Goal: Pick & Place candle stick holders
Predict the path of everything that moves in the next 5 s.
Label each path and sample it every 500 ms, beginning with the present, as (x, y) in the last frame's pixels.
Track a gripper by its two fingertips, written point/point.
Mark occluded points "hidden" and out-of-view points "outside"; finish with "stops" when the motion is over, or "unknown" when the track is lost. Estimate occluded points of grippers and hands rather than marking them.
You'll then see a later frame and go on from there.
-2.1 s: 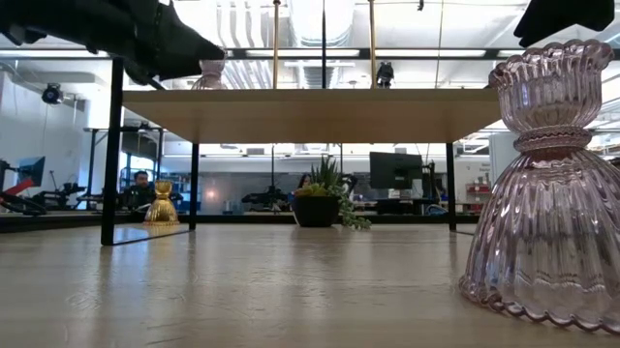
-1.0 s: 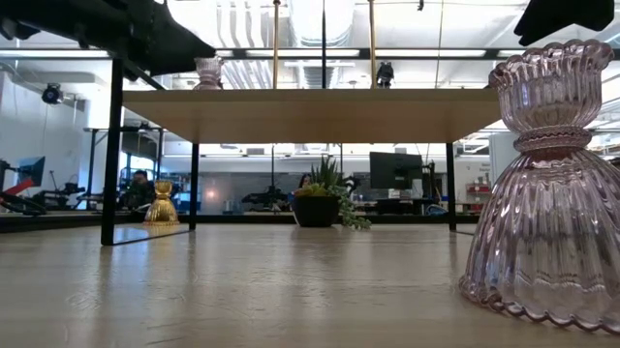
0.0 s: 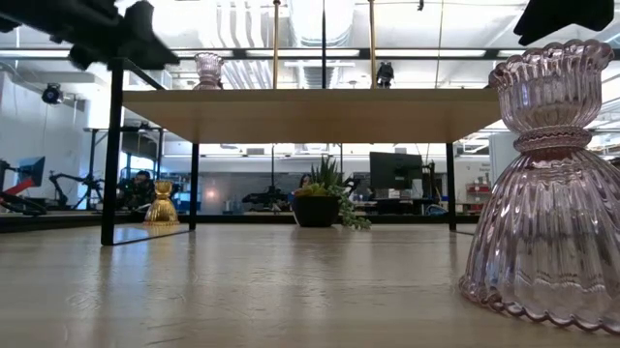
robot's left gripper: (163, 49)/(178, 44) (136, 76)/(155, 73) (135, 119)/(154, 122) (140, 162)/(156, 165) (133, 178)/(148, 181) (138, 167)/(154, 170) (146, 168)/(163, 170) (150, 175)/(168, 178) (145, 178)/(165, 178) stops
robot's right gripper: (517, 35)/(520, 43) (514, 35)/(517, 42) (505, 31)/(509, 38) (507, 32)/(510, 39) (507, 32)/(511, 39) (505, 31)/(509, 39) stops

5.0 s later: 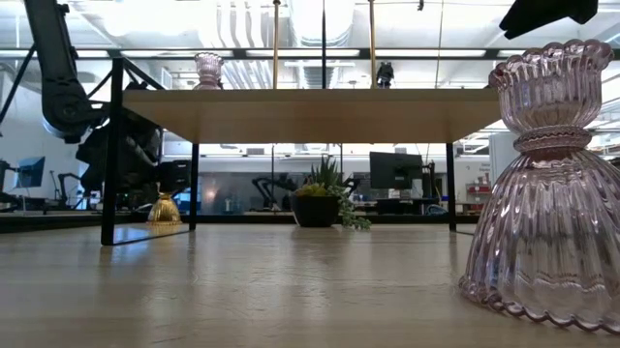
pink glass candlestick holder: (208, 76) (208, 76) (208, 76) (208, 76) (208, 76) (208, 76) (208, 76) (245, 76) (257, 75) stops
wooden shelf with black metal frame: (321, 126) (321, 126) (321, 126) (321, 126) (321, 126) (321, 126) (321, 126) (347, 125) (358, 125) stops
robot's left gripper: (146, 180)/(167, 180) (146, 180)/(164, 180) (155, 186)/(158, 186) (157, 187)/(158, 187) (158, 187)/(159, 187) (175, 194)/(176, 194) (200, 179)/(213, 177) (188, 134)/(202, 139) (172, 151)/(187, 154) (153, 159)/(168, 161) (141, 163)/(169, 166)
robot's right gripper: (502, 29)/(506, 37) (502, 30)/(505, 36) (502, 29)/(506, 37) (502, 30)/(505, 36) (502, 30)/(506, 37) (502, 30)/(505, 36) (509, 33)/(511, 40) (520, 43)/(520, 48) (523, 50)/(524, 56) (523, 47)/(524, 54) (524, 45)/(525, 53)

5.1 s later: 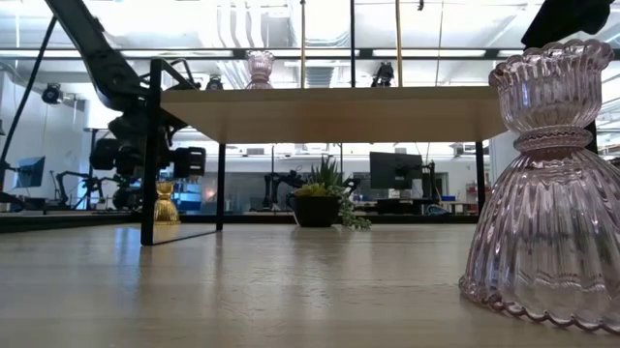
robot's left gripper: (141, 162)/(170, 165) (141, 173)/(169, 176) (137, 170)/(165, 171) (139, 171)/(164, 172) (140, 171)/(159, 172) (148, 175)/(166, 178) (148, 175)/(156, 176) (188, 126)/(193, 126) (186, 102)/(188, 102) (167, 135)/(173, 137) (164, 151)/(172, 155)
robot's right gripper: (524, 44)/(525, 52) (523, 44)/(525, 52) (521, 43)/(523, 51) (521, 44)/(523, 51) (520, 43)/(522, 50) (518, 27)/(520, 36) (518, 26)/(520, 34) (516, 24)/(518, 33) (517, 27)/(519, 36) (520, 26)/(521, 36) (522, 26)/(523, 36)

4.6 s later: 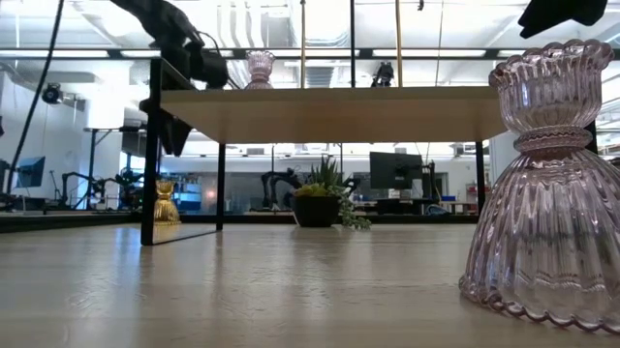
amber glass candlestick holder: (164, 204) (164, 204) (154, 202) (145, 201) (140, 192) (140, 144) (158, 58) (174, 10) (169, 0) (209, 0) (279, 5)
robot's left gripper: (165, 141)/(172, 143) (163, 153)/(171, 156) (154, 174)/(162, 178) (137, 178)/(140, 179) (133, 165)/(134, 165) (127, 116)/(128, 115) (160, 30)/(161, 27) outside outside outside outside
robot's right gripper: (521, 26)/(522, 36) (522, 27)/(523, 36) (522, 26)/(523, 36) (522, 26)/(523, 36) (522, 27)/(523, 35) (521, 26)/(522, 35) (521, 27)/(522, 34) (521, 26)/(522, 34) (524, 20)/(524, 28) outside outside

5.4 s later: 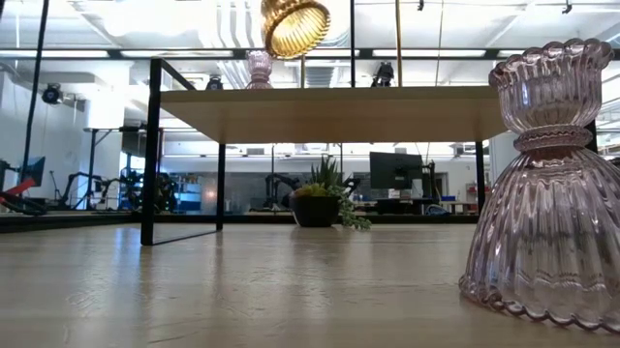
amber glass candlestick holder: (289, 16) (285, 12) (301, 1) (310, 0) (320, 0) (325, 0) (330, 6) (325, 20) (320, 34) (312, 44) (305, 53)
robot's right gripper: outside outside outside outside outside outside outside outside (306, 10)/(316, 21) (297, 23)/(306, 32) (289, 40)/(298, 49)

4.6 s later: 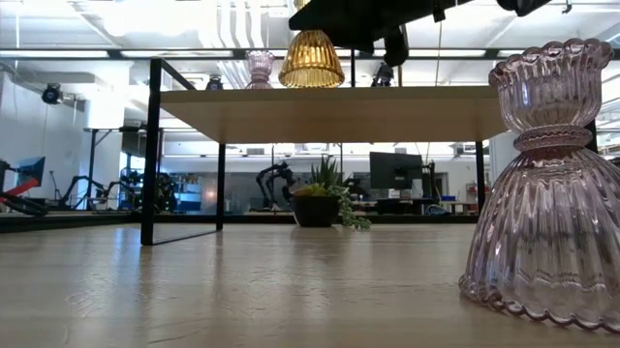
amber glass candlestick holder: (310, 45) (304, 55) (297, 62) (291, 63) stops
robot's right gripper: (296, 25)/(306, 35) (289, 41)/(298, 50) (287, 52)/(296, 61) (269, 58)/(280, 68) (275, 65)/(286, 73) (274, 61)/(286, 70) (271, 59)/(288, 72) (271, 45)/(291, 60) (269, 38)/(294, 56) outside outside

